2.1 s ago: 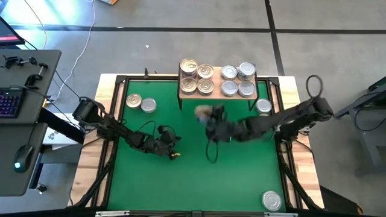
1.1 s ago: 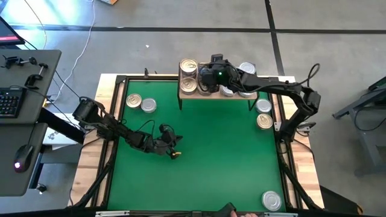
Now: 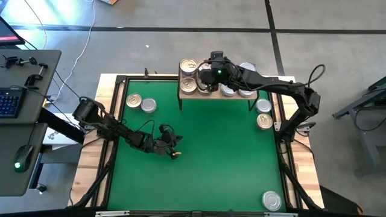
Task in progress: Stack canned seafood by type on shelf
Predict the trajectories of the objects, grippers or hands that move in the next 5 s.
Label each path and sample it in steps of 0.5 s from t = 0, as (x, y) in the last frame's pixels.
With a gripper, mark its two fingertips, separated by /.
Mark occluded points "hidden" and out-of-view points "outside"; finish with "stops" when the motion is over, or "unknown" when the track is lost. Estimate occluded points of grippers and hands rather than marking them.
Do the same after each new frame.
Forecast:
silver can: (149, 105) (149, 105) (149, 105) hidden hidden hidden (191, 148) stops
robot's left gripper: (183, 137)/(183, 137) (182, 140)/(182, 140) (162, 122)/(162, 122) (149, 102)/(149, 102) (158, 112)/(158, 112) (179, 140)/(179, 140) (200, 150)/(200, 150) (188, 138)/(188, 138) stops
robot's right gripper: (203, 73)/(205, 62) (207, 126)/(205, 115) (211, 158)/(213, 148) (213, 153)/(215, 143) (212, 154)/(215, 143) (212, 154)/(214, 144) stops

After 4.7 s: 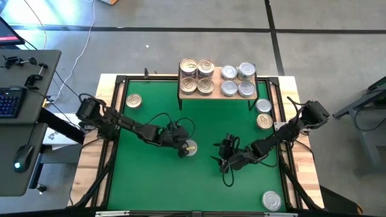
silver can: (190, 148) (191, 148) (192, 148) (192, 142) (192, 134) (192, 127) (190, 120) (190, 116) (193, 139) (195, 146) (194, 148)
robot's left gripper: (189, 137)/(189, 137) (190, 139)/(190, 139) (191, 138)/(191, 138) (192, 137)/(192, 137) (192, 137)/(192, 137) (190, 136)/(190, 136) (190, 136)/(190, 136) (191, 112)/(191, 112) (194, 141)/(194, 141) (196, 136)/(196, 136) (197, 136)/(197, 136)
robot's right gripper: (210, 157)/(213, 146) (210, 157)/(213, 146) (207, 159)/(207, 148) (198, 160)/(197, 149) (197, 157)/(197, 147) (197, 157)/(197, 146) (203, 149)/(205, 139) (205, 151)/(206, 141) stops

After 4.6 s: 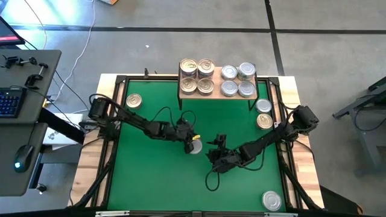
silver can: (195, 146) (194, 148) (195, 148) (196, 148) (196, 148) (197, 148) (207, 139) (223, 106) (228, 76) (229, 73) (229, 72)
robot's right gripper: (205, 154)/(207, 143) (205, 154)/(207, 143) (205, 155)/(206, 144) (203, 156)/(203, 146) (199, 156)/(198, 146) (196, 150)/(197, 142) (208, 151)/(209, 146) (226, 104)/(228, 99) (228, 76)/(229, 71) stops

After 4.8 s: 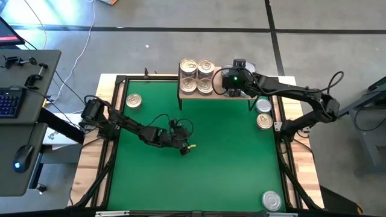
robot's right gripper: (229, 77)/(230, 70) (229, 77)/(231, 68) (228, 85)/(231, 74) (248, 137)/(249, 128) (260, 120)/(260, 120) (259, 124)/(259, 124) (240, 138)/(240, 138) (240, 135)/(240, 135) (249, 128)/(250, 127) (248, 130)/(253, 119) (247, 132)/(252, 122)

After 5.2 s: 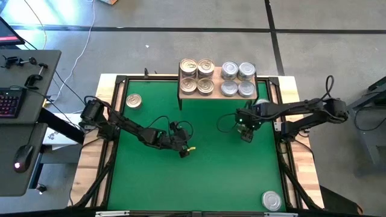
gold can: hidden hidden hidden (207, 145) (208, 144) (206, 145) (198, 138) (188, 107) (186, 86) stops
robot's left gripper: (192, 136)/(192, 136) (194, 141)/(194, 141) (198, 156)/(197, 158) (202, 157)/(198, 158) (207, 149)/(203, 147) (205, 149)/(203, 150) (198, 142)/(197, 145) (185, 102)/(187, 107) (185, 81)/(186, 88) (187, 82)/(188, 92) (185, 78)/(187, 89)
robot's right gripper: (244, 135)/(248, 126) (223, 140)/(224, 134) (211, 155)/(210, 151) (206, 146)/(205, 144) (207, 145)/(205, 144) (207, 144)/(204, 142) (208, 136)/(206, 131) (216, 139)/(219, 129) (216, 142)/(220, 131) stops

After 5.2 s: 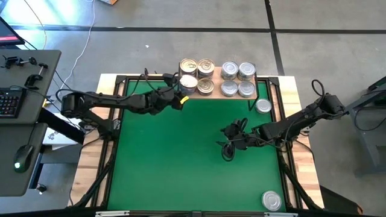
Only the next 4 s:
robot's left gripper: (182, 76)/(185, 88) (178, 76)/(182, 88) (176, 74)/(181, 86) (174, 76)/(179, 88) (157, 83)/(165, 94) (132, 100)/(140, 104) (134, 99)/(134, 99) (140, 108)/(141, 108) (156, 131)/(156, 131)
robot's right gripper: (216, 142)/(220, 131) (216, 142)/(220, 132) (215, 142)/(219, 132) (215, 142)/(219, 132) (215, 142)/(219, 131) (213, 148)/(216, 137) (212, 148)/(214, 137) (212, 149)/(214, 138) (213, 153)/(215, 141)

